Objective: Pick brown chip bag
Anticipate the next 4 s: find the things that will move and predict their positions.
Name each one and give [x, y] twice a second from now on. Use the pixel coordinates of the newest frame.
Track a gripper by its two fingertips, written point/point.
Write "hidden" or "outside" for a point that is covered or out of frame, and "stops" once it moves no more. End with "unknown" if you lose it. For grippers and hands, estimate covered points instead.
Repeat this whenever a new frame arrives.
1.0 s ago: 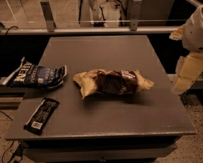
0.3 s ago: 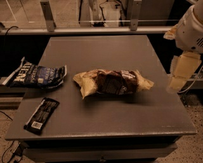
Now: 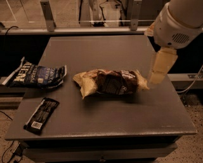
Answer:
brown chip bag: [112, 83] [112, 83] [112, 83] [112, 83] [112, 83] [112, 83] [112, 80] [113, 75] [114, 60]
robot gripper: [153, 87]/[145, 34] [122, 84]/[117, 32] [107, 85]/[104, 34] [109, 90]/[107, 43] [112, 97]/[111, 55] [111, 92]/[110, 64] [111, 82]/[111, 72] [112, 75]/[112, 66] [115, 59]/[115, 50]

